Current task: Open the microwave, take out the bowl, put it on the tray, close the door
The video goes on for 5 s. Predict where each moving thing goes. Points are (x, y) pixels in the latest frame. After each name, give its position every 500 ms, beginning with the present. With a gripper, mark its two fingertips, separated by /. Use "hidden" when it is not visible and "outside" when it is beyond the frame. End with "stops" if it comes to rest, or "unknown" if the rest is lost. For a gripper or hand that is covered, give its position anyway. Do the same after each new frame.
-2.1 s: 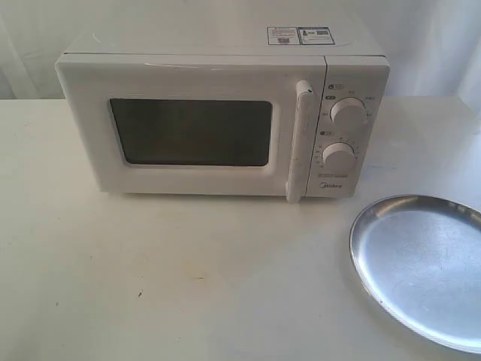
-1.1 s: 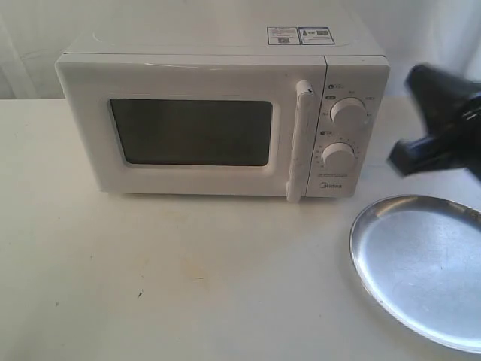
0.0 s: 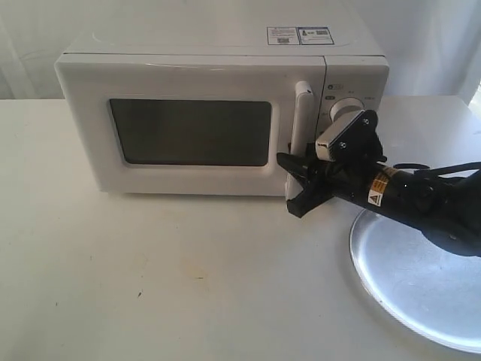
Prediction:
white microwave door: (194, 125) (192, 130) (188, 153) (192, 153) (197, 155) (196, 143) (197, 133) (197, 134) (197, 134) (196, 136) (192, 146)
robot's right gripper: (267, 166)/(277, 156) (259, 177)/(267, 169) (240, 227)/(243, 218) (239, 268)/(258, 227) (244, 278)/(265, 235) (297, 220)/(328, 199) (338, 193)/(338, 193) (316, 84)/(316, 84) (332, 48)/(332, 48) (325, 119)/(325, 119) (314, 131)/(314, 131)

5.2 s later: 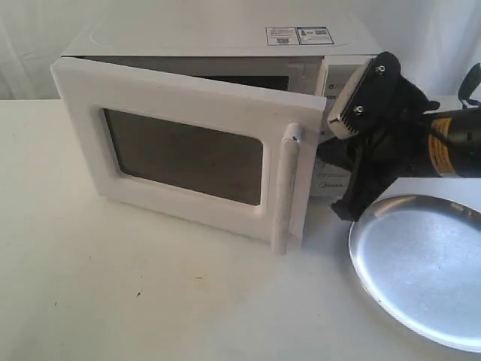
white microwave door: (190, 150) (38, 218) (38, 218) (38, 218) (38, 218) (38, 218) (38, 218) (38, 218) (41, 220) (119, 180) (195, 137)
cream bowl: hidden (210, 130) (210, 130) hidden hidden hidden (410, 245) (403, 237) hidden (401, 235) (401, 235)
robot's right gripper: (305, 146)/(305, 146) (287, 146)/(287, 146) (211, 150)/(231, 126) (189, 145)/(214, 120) (184, 170)/(185, 167) (334, 253)/(335, 249) (371, 249)/(378, 233) (279, 195)/(287, 181) outside (106, 35)/(106, 35) (155, 127)/(155, 127)

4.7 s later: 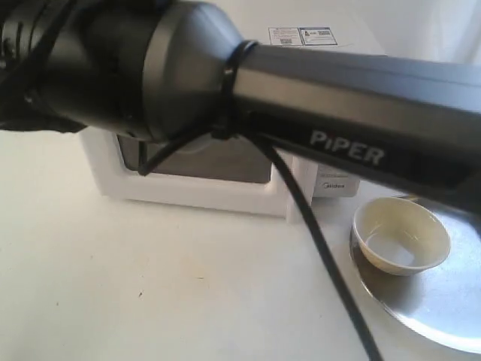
white microwave door: (195, 138) (195, 137) (196, 133) (196, 127) stops
robot's right gripper: outside (199, 136)/(200, 136) (267, 118)/(267, 118) (234, 128)/(234, 128) (140, 115)/(140, 115) (138, 114)/(138, 114) (153, 157)/(154, 157) (339, 171)/(339, 171) outside outside outside

